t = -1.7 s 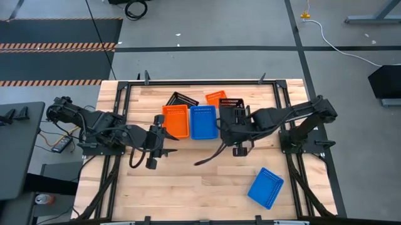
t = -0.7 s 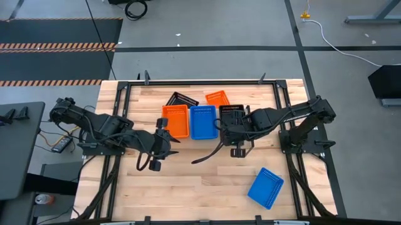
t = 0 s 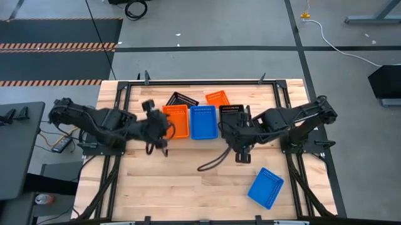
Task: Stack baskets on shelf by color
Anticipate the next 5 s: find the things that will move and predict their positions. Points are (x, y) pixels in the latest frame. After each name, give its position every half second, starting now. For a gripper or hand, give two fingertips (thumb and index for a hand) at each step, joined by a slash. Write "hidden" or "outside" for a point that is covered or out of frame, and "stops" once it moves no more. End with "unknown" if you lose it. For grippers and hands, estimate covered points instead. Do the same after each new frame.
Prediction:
black plastic basket: (181, 107) (181, 107) (181, 107) (181, 107) (181, 107) (181, 107) (181, 107) (181, 107) (180, 107) (180, 105) (185, 94)
robot's left gripper: (170, 116)/(173, 124) (167, 82)/(172, 88) (159, 77)/(164, 81) (166, 85)/(170, 88) (167, 91)/(171, 93) (169, 94)/(173, 96) (170, 97)/(174, 100) (170, 96)/(173, 99) (170, 99)/(173, 102) (172, 100)/(172, 100) (176, 90)/(176, 90)
robot's right gripper: (231, 146)/(232, 136) (238, 162)/(238, 151) (236, 151)/(237, 141) (246, 160)/(247, 151) (247, 161)/(248, 152) (247, 161)/(248, 152) (247, 161)/(249, 152) (249, 164)/(250, 154) stops

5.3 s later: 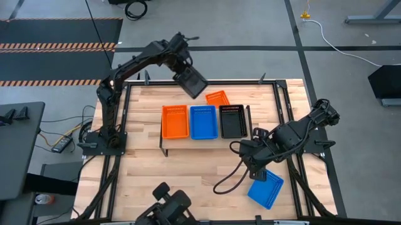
black plastic basket: (191, 82) (196, 80) (204, 93) (209, 103) (212, 108) (212, 108) (213, 108) (214, 108) (215, 108) (217, 109) (222, 107)
robot's left gripper: (183, 72)/(183, 72) (190, 66)/(190, 66) (200, 74)/(200, 74) (209, 86)/(209, 86) (210, 90)/(211, 90) (211, 91)/(211, 91) (211, 92)/(211, 92) (211, 91)/(211, 91) (211, 93)/(211, 94) (210, 95)/(210, 95) (210, 98)/(210, 99)
robot's right gripper: (249, 163)/(250, 154) (242, 151)/(240, 141) (223, 134)/(220, 126) (217, 126)/(215, 118) (218, 125)/(216, 117) (219, 126)/(216, 117) (218, 126)/(216, 118) (219, 125)/(217, 117) (222, 127)/(220, 119) (225, 128)/(223, 120) (224, 121)/(224, 121)

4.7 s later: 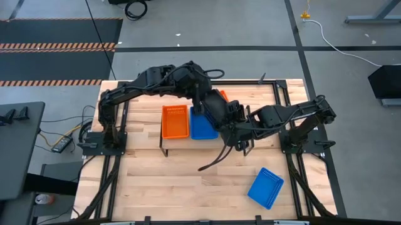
black plastic basket: (217, 109) (225, 106) (230, 109) (234, 115) (232, 116) (232, 117) (232, 117) (232, 119) (235, 121) stops
robot's left gripper: (211, 97)/(211, 98) (207, 94)/(207, 97) (186, 74)/(189, 85) (190, 81)/(192, 90) (188, 88)/(190, 96) (182, 102)/(183, 109) (179, 109)/(180, 115) (179, 114)/(179, 120) stops
robot's right gripper: (225, 125)/(223, 119) (225, 121)/(225, 121) (230, 122)/(230, 122) (232, 133)/(232, 132) (231, 135)/(230, 135) (229, 135)/(229, 135) (228, 133)/(228, 133) (229, 135)/(229, 135) (232, 136)/(232, 132) (235, 141)/(235, 136) (242, 142)/(241, 138)

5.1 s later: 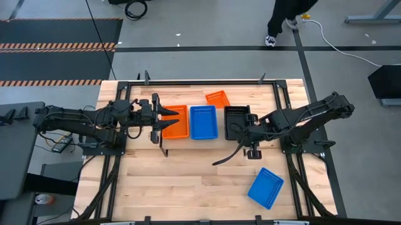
hand on the left: outside outside outside outside outside outside outside (161, 1)/(159, 2) outside (206, 1)/(207, 3) (215, 1)/(216, 3)
robot's left gripper: (179, 114)/(179, 120) (179, 114)/(180, 120) (179, 114)/(180, 120) (179, 113)/(179, 120) (178, 113)/(178, 120) (179, 114)/(178, 121) (184, 125)/(183, 131) (188, 132)/(187, 138) stops
robot's right gripper: (242, 141)/(242, 138) (241, 142)/(240, 138) (237, 143)/(237, 138) (248, 160)/(248, 154) (262, 187)/(263, 181) (255, 197)/(258, 192) (258, 202)/(262, 192) (260, 204)/(264, 191) (254, 210)/(259, 197) (256, 207)/(259, 196) (259, 202)/(259, 201)

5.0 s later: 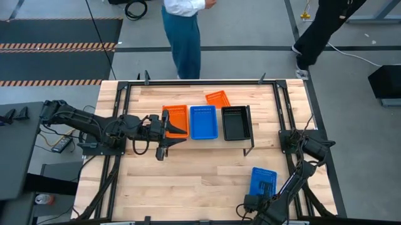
blue plastic basket: (263, 185) (247, 176) (218, 142) (206, 119) (204, 114) stops
hand on the left: (215, 1)/(216, 3) outside outside outside outside (169, 3)/(167, 11) (169, 4)/(167, 11) (168, 6)/(168, 11) (163, 4)/(162, 8) (175, 4)/(175, 10) (193, 11)/(192, 18)
hand on the right: outside outside outside outside outside (206, 26)/(210, 28) (203, 24)/(206, 27) (201, 24)/(204, 27) (201, 25)/(204, 29) (201, 23)/(204, 26) (201, 18)/(206, 20)
robot's left gripper: (187, 133)/(187, 139) (187, 135)/(186, 141) (184, 134)/(183, 141) (170, 140)/(168, 147) stops
robot's right gripper: (259, 202)/(259, 201) (246, 193)/(246, 193) (215, 158)/(215, 158) (206, 134)/(206, 134) (202, 129)/(202, 127) (202, 136)/(202, 129) (202, 134)/(202, 128) (202, 135)/(202, 127) (203, 129)/(203, 121) (202, 100)/(203, 92) (202, 102)/(202, 96)

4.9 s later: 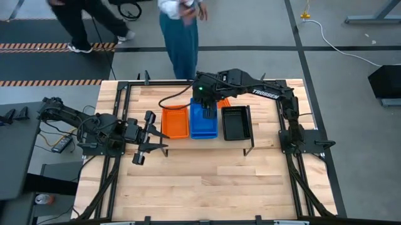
robot's left gripper: (170, 138)/(168, 145) (170, 138)/(168, 145) (170, 138)/(168, 145) (170, 138)/(168, 146) (170, 138)/(168, 145) (170, 138)/(168, 145) (171, 135)/(169, 143) (174, 127)/(173, 134) (175, 120)/(174, 127) stops
robot's right gripper: (202, 103)/(202, 95) (202, 100)/(202, 99) (203, 100)/(203, 100) (200, 103)/(200, 102) (201, 107)/(201, 104) (207, 98)/(207, 89) (217, 74)/(221, 69) (219, 83)/(223, 78) (220, 93)/(225, 88) stops

